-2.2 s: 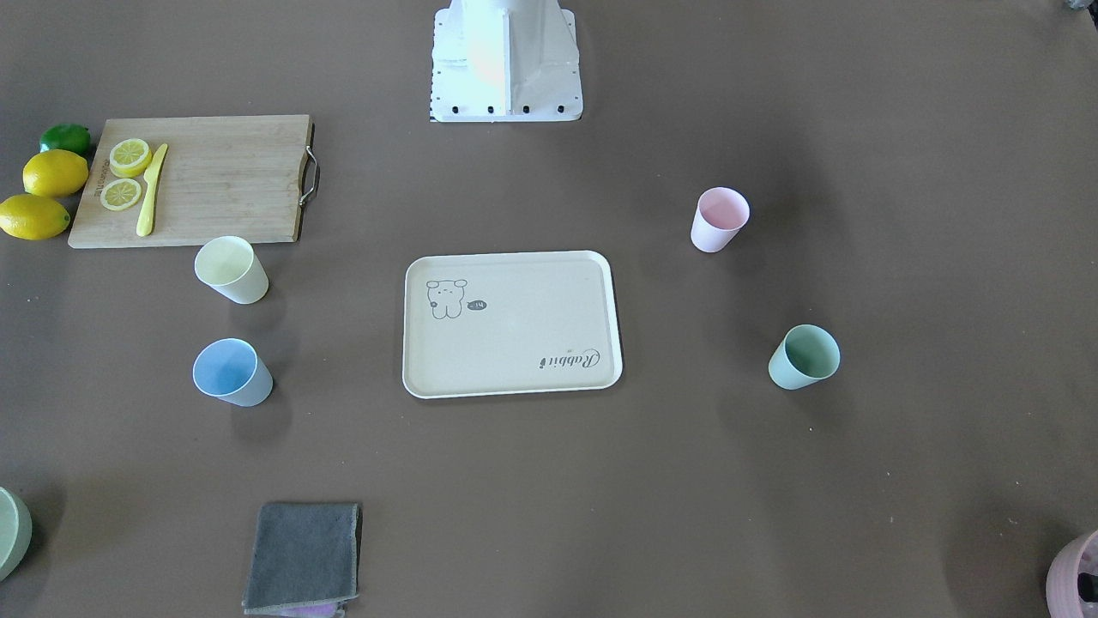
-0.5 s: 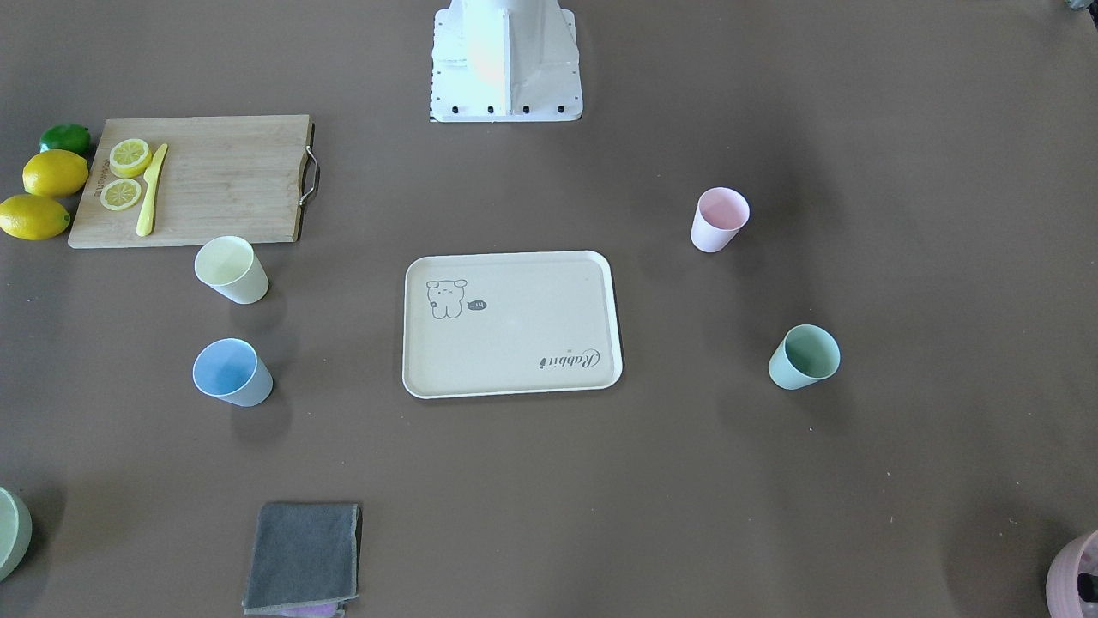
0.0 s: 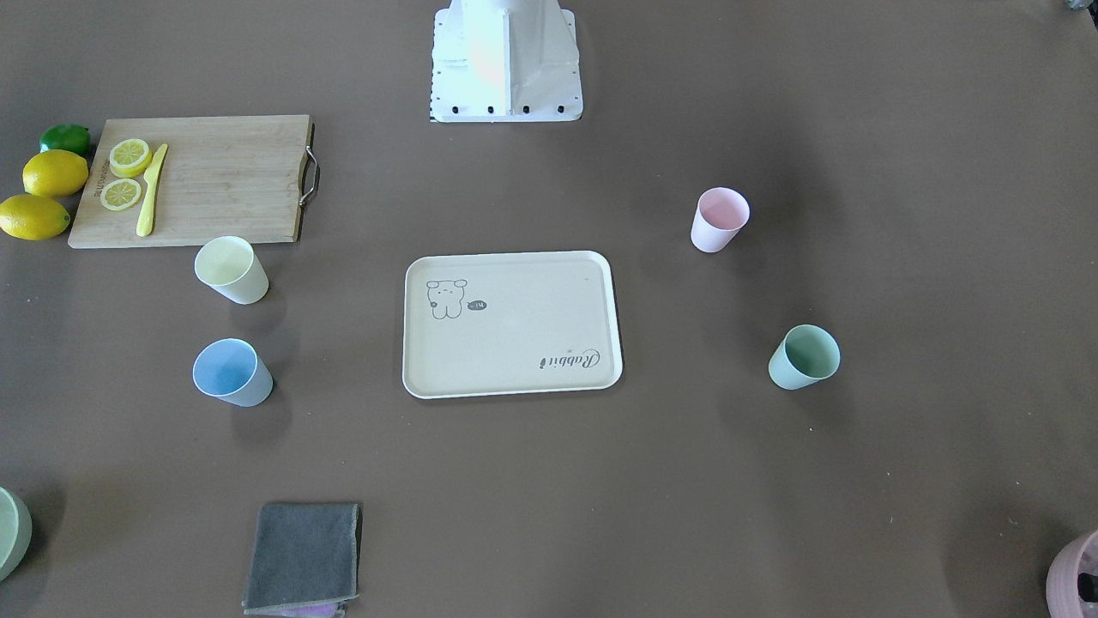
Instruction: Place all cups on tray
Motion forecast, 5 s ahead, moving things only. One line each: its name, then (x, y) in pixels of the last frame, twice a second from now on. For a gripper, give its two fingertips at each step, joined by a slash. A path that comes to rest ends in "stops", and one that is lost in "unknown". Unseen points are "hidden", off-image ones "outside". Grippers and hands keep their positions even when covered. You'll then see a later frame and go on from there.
cream cup: (232, 270) (232, 270) (232, 270) (232, 270) (232, 270) (232, 270) (239, 270) (251, 271) (284, 265) (327, 255) (370, 246)
robot's left gripper: outside outside outside outside outside outside outside outside outside/(1095, 273) (1041, 267)/(981, 265) (923, 246)/(864, 247)
robot's right gripper: outside outside (54, 234)/outside (209, 248)/(142, 253) (224, 246)/(161, 249) (220, 255)/(158, 257) (223, 265)/(165, 267) (235, 273)/(209, 274) (244, 268)/(242, 268) (272, 244)/(270, 244) (342, 246)/(339, 246)

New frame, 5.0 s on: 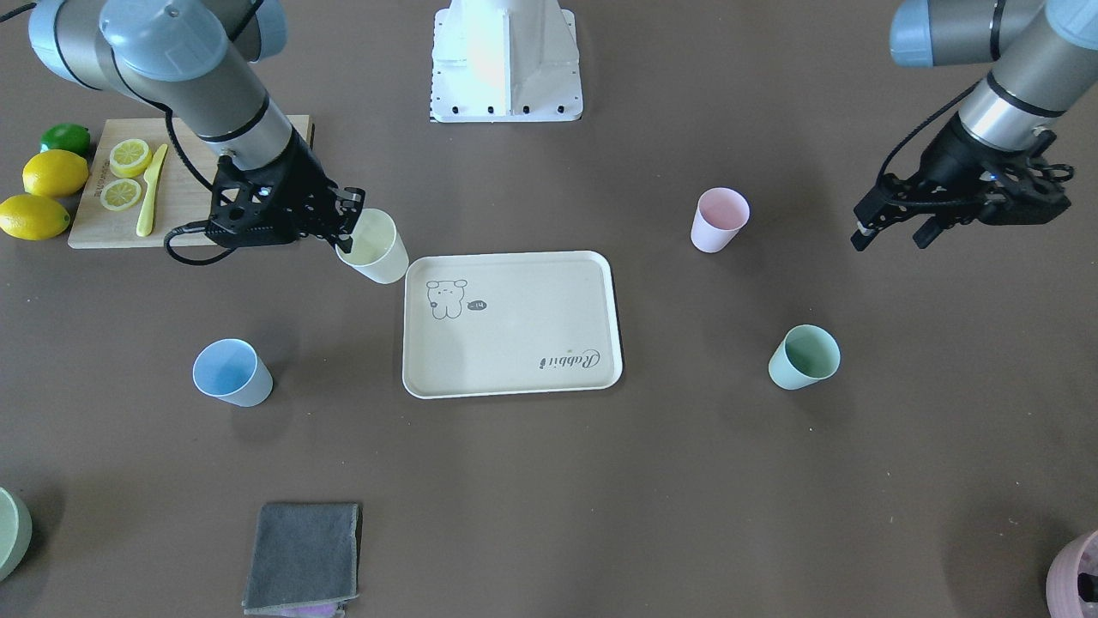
cream cup: (372, 245) (398, 256) (424, 266) (450, 276) stops
pink cup: (719, 220) (719, 220) (719, 220) (719, 220) (719, 220) (719, 220) (719, 220) (701, 217) (664, 212) (613, 226) (577, 249)
robot's left gripper: (917, 245)/(859, 246) (847, 226)/(792, 227) (831, 218)/(776, 220) (815, 213)/(760, 213) (779, 204)/(724, 203) (773, 205)/(724, 205) (762, 220)/(725, 220) (730, 220)/(728, 220) (682, 214)/(680, 214) (620, 219)/(618, 219) (604, 254)/(602, 254)
robot's right gripper: (346, 247)/(343, 248) (396, 265)/(394, 265) (422, 278)/(421, 278) (431, 277)/(419, 277) (421, 282)/(367, 283) (389, 260)/(321, 259) (335, 254)/(264, 251) (239, 274)/(166, 271) (158, 294)/(82, 290) (149, 327)/(74, 323) (162, 352)/(90, 350)

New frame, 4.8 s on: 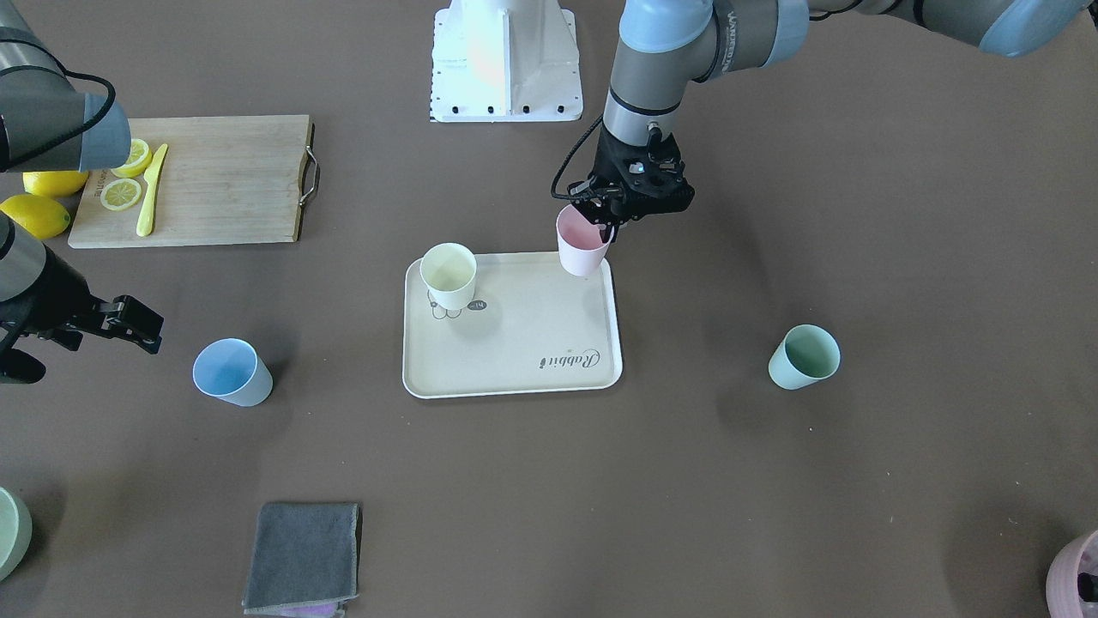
pink cup: (582, 240) (573, 258) (564, 275) stops
blue cup: (232, 373) (232, 373) (232, 373) (232, 373) (232, 373) (232, 373) (233, 372) (285, 362) (336, 351) (386, 343) (432, 340)
robot's left gripper: (608, 238)/(607, 239) (601, 267)/(599, 267) (588, 274)/(586, 275) (603, 269)/(567, 272) (615, 260)/(556, 264) (627, 261)/(566, 263) (648, 260)/(584, 262) (744, 293)/(675, 290) (852, 317)/(779, 310) (931, 328)/(855, 318) (957, 340)/(883, 330)
robot's right gripper: (155, 345)/(81, 343) (168, 354)/(95, 353) (175, 355)/(103, 354) (195, 358)/(123, 359) (210, 374)/(138, 374) (241, 368)/(175, 369) (227, 368)/(214, 369) (235, 357)/(233, 357) (311, 342)/(309, 342) (382, 354)/(380, 354) (413, 343)/(410, 343)

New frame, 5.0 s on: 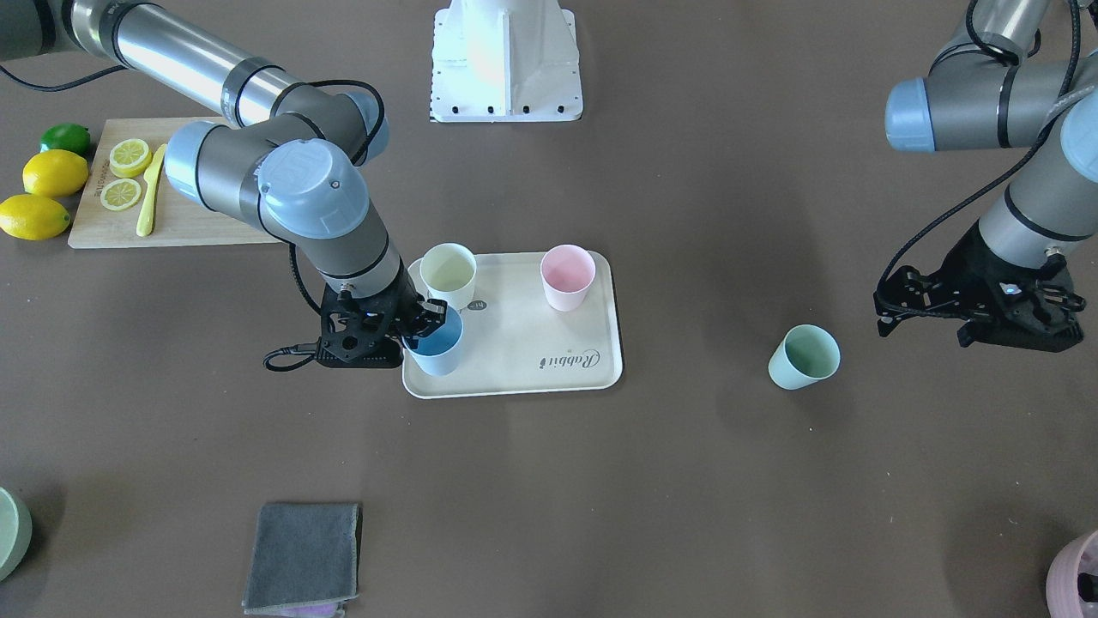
green cup: (803, 357) (803, 357) (803, 357) (803, 357) (803, 357) (794, 361) (785, 366) (763, 366) (693, 353) (624, 340) (570, 330)
robot's left gripper: (958, 341)/(883, 331) (959, 347)/(886, 337) (951, 347)/(878, 338) (916, 352)/(848, 343) (881, 366)/(818, 357) (859, 371)/(809, 362) (820, 368)/(818, 368) (793, 380)/(791, 380) (692, 365)/(690, 365) (615, 341)/(613, 341) (592, 331)/(591, 331)
robot's right gripper: (414, 342)/(411, 342) (427, 346)/(425, 346) (430, 352)/(425, 352) (453, 354)/(410, 350) (442, 359)/(374, 353) (397, 341)/(324, 333) (323, 349)/(247, 342) (236, 330)/(158, 324) (148, 328)/(67, 327) (126, 322)/(44, 326) (122, 322)/(39, 326)

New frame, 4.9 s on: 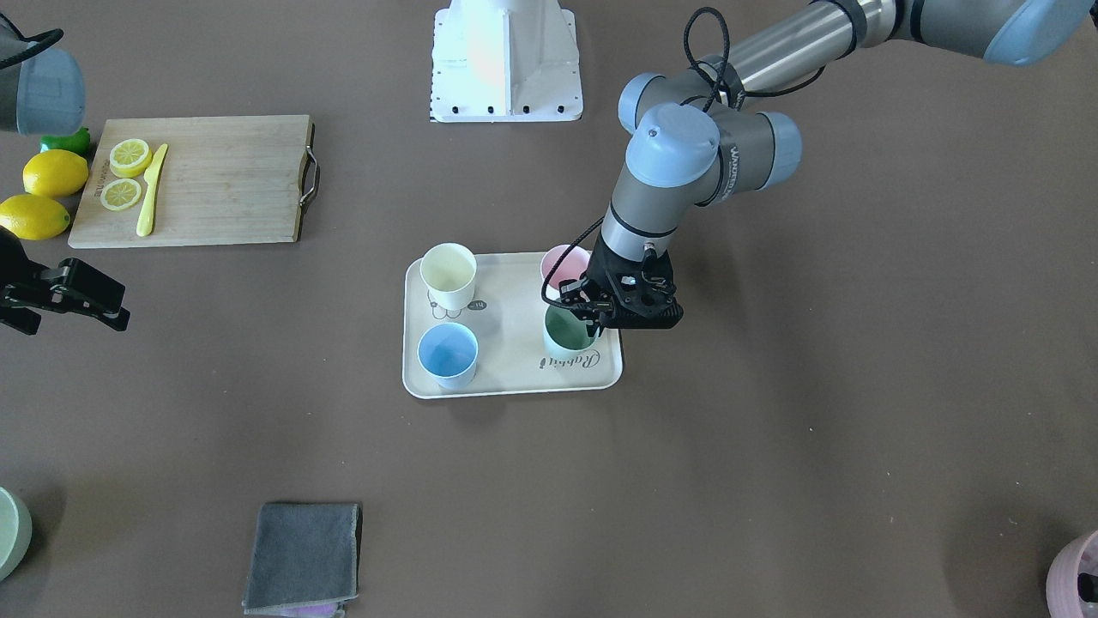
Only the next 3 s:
robot's left gripper: (594, 332)/(592, 332) (608, 337)/(583, 336) (682, 354)/(615, 347) (931, 379)/(855, 362) outside outside outside
robot's right gripper: (123, 322)/(41, 326) (114, 320)/(31, 323) (60, 302)/outside outside outside outside outside

